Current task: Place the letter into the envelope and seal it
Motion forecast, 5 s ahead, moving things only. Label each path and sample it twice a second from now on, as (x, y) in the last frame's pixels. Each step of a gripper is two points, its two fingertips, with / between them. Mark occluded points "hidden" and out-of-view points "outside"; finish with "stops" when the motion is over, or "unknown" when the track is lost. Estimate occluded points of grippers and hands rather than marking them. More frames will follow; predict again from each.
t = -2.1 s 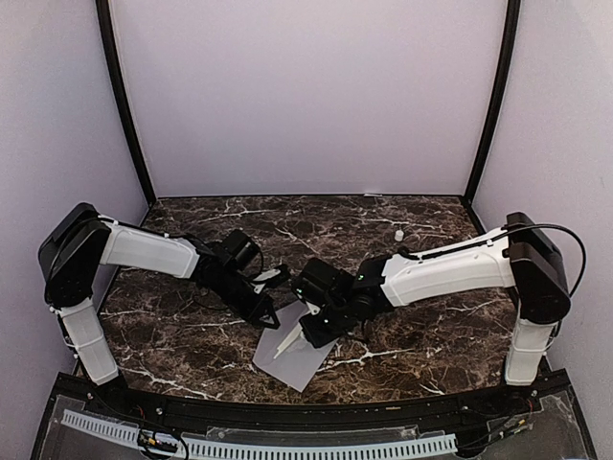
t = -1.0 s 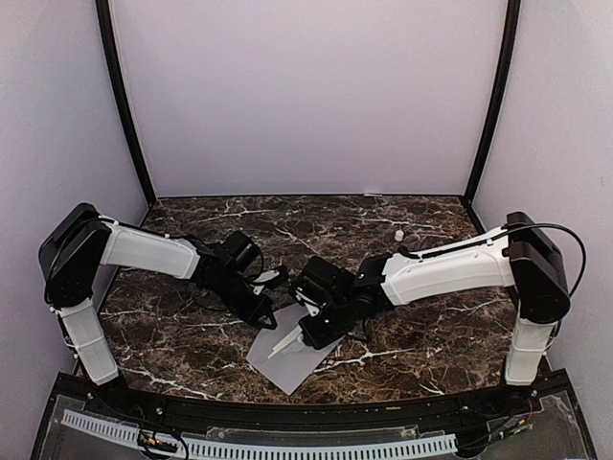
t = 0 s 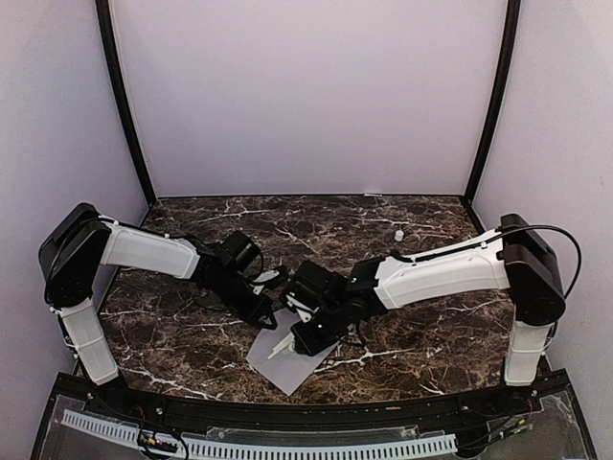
grey envelope: (295, 347) (298, 342) (300, 338) (301, 337) (298, 342) (293, 349) (293, 349) (296, 346) (301, 337) (302, 334) (298, 341)
folded cream letter: (287, 340) (290, 336) (294, 331) (294, 331) (291, 335) (287, 341) (286, 341) (289, 339) (294, 330) (295, 328) (291, 334)
green and white glue stick: (302, 345) (308, 334) (314, 323) (316, 320) (312, 328) (307, 340) (302, 348) (305, 344) (317, 326) (322, 319) (317, 330)
robot's right gripper: (299, 348)/(306, 344) (307, 334)/(314, 331) (314, 324)/(320, 321) (315, 322)/(322, 319) (312, 332)/(319, 329) (305, 346)/(311, 342) (299, 354)/(306, 351) (304, 348)/(311, 345) (317, 329)/(323, 326) (321, 321)/(328, 318) (316, 332)/(322, 329)

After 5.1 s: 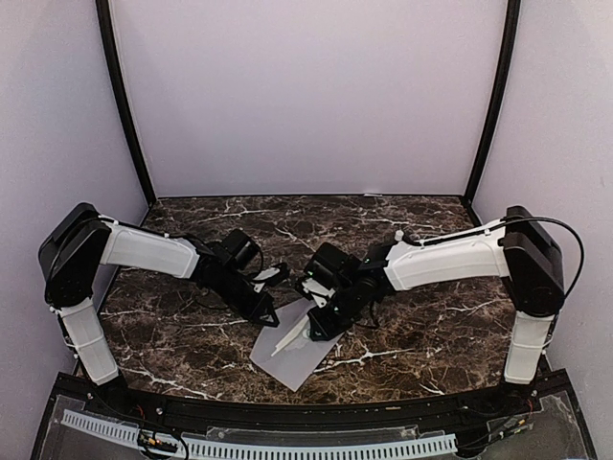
green and white glue stick: (315, 333) (307, 343) (305, 345) (312, 333) (315, 328) (317, 324) (310, 334) (304, 343) (308, 337) (318, 323) (322, 317)
robot's right gripper: (314, 338)/(320, 335) (306, 350)/(312, 346) (301, 354)/(307, 350) (309, 339)/(316, 336) (318, 323)/(325, 320) (317, 326)/(323, 323) (307, 340)/(314, 337) (300, 351)/(307, 347) (308, 340)/(315, 337) (318, 325)/(324, 322) (322, 319)/(329, 316)

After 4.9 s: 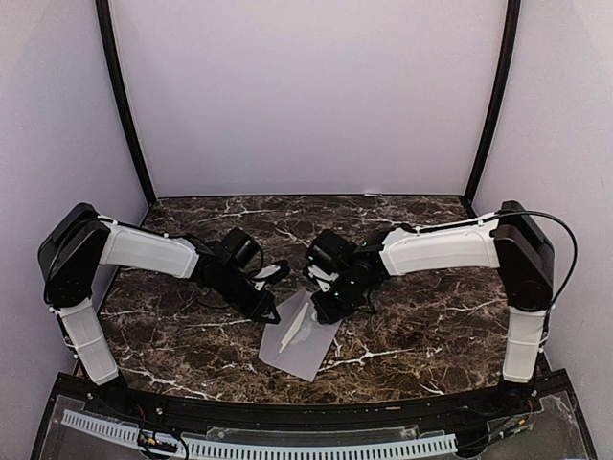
grey envelope: (301, 334) (299, 338) (297, 342) (298, 342) (300, 338) (301, 336) (300, 333) (299, 327) (298, 322) stops
folded cream letter: (294, 328) (292, 332) (290, 336) (291, 335) (293, 332) (293, 330) (293, 326) (292, 320) (291, 315) stops
green and white glue stick: (323, 316) (315, 327) (307, 337) (306, 336) (312, 324) (316, 316) (323, 312) (333, 307) (342, 301) (353, 301) (363, 303)
robot's left gripper: (277, 321)/(278, 321) (276, 321)/(277, 322) (275, 323)/(276, 323) (275, 323)/(276, 323) (277, 322)/(277, 323) (277, 322)/(278, 322) (269, 308)/(281, 313) (256, 271)/(271, 277) (260, 288)/(275, 294) (259, 294)/(274, 296) (266, 302)/(276, 303)
robot's right gripper: (322, 319)/(329, 316) (317, 327)/(324, 324) (305, 341)/(311, 338) (304, 341)/(310, 338) (312, 326)/(318, 323) (315, 319)/(322, 316) (312, 314)/(318, 311) (317, 281)/(323, 280) (333, 296)/(340, 295) (351, 298)/(357, 298) (358, 302)/(364, 303)

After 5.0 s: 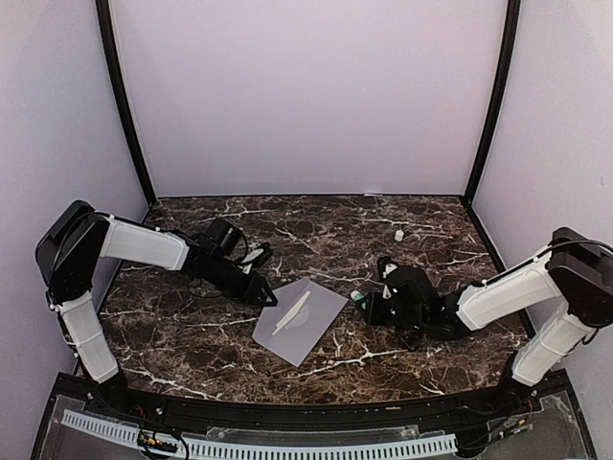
green and white glue stick: (364, 303) (362, 306) (359, 311) stops
robot's left gripper: (267, 302)/(276, 303) (273, 305)/(273, 305) (268, 302)/(269, 302) (264, 301)/(266, 301) (266, 317)/(277, 318) (273, 312)/(284, 313) (243, 303)/(254, 301) (245, 316)/(250, 315) (274, 317)/(279, 316) (287, 323)/(292, 323) (287, 323)/(290, 323)
robot's right gripper: (358, 302)/(365, 303) (360, 307)/(366, 308) (356, 306)/(368, 309) (350, 307)/(366, 308) (338, 290)/(356, 289) (314, 307)/(322, 306) (306, 319)/(311, 318) (306, 322)/(311, 322) (307, 326)/(311, 325) (306, 326)/(310, 325) (294, 305)/(297, 305)

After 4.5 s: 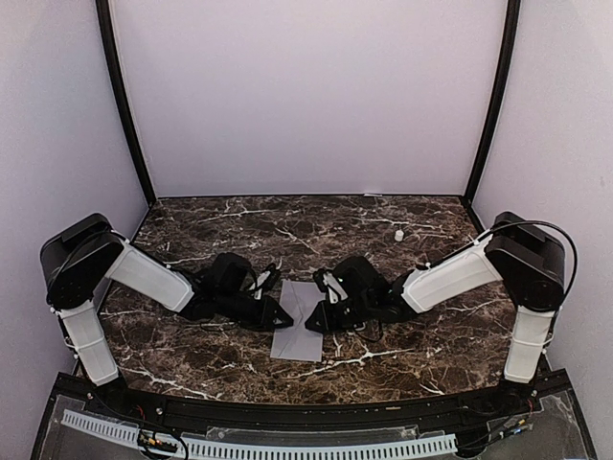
robot's left gripper: (287, 323)/(292, 323) (287, 323)/(290, 323) (287, 325)/(289, 324) (284, 337)/(287, 337) stops
robot's right gripper: (307, 325)/(311, 325) (293, 305)/(296, 305) (295, 316)/(297, 316) (294, 318)/(296, 318) (293, 330)/(294, 330) (293, 317)/(293, 317) (291, 304)/(292, 304) (298, 313)/(299, 313) (289, 333)/(290, 333) (299, 319)/(299, 319) (301, 305)/(301, 305)

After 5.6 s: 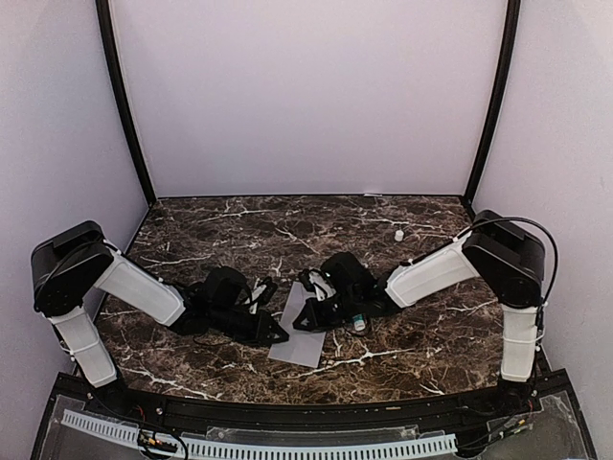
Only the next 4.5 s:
green and white glue stick: (356, 313) (356, 313) (356, 313) (356, 313) (356, 313) (356, 313) (356, 313) (355, 312) (344, 290) (317, 248)
robot's left gripper: (284, 338)/(287, 338) (284, 338)/(287, 338) (284, 338)/(287, 338) (277, 298)/(289, 299) (224, 218)/(246, 217) (198, 206)/(221, 206) (202, 206)/(223, 206) (203, 206)/(224, 207) (212, 219)/(228, 216) (269, 238)/(272, 239)
robot's right gripper: (295, 327)/(296, 327) (296, 328)/(296, 328) (304, 317)/(304, 317) (306, 288)/(312, 288) (341, 268)/(362, 266) (355, 312)/(374, 309) (350, 324)/(366, 321) (355, 323)/(365, 321) (354, 318)/(362, 317) (313, 247)/(316, 246)

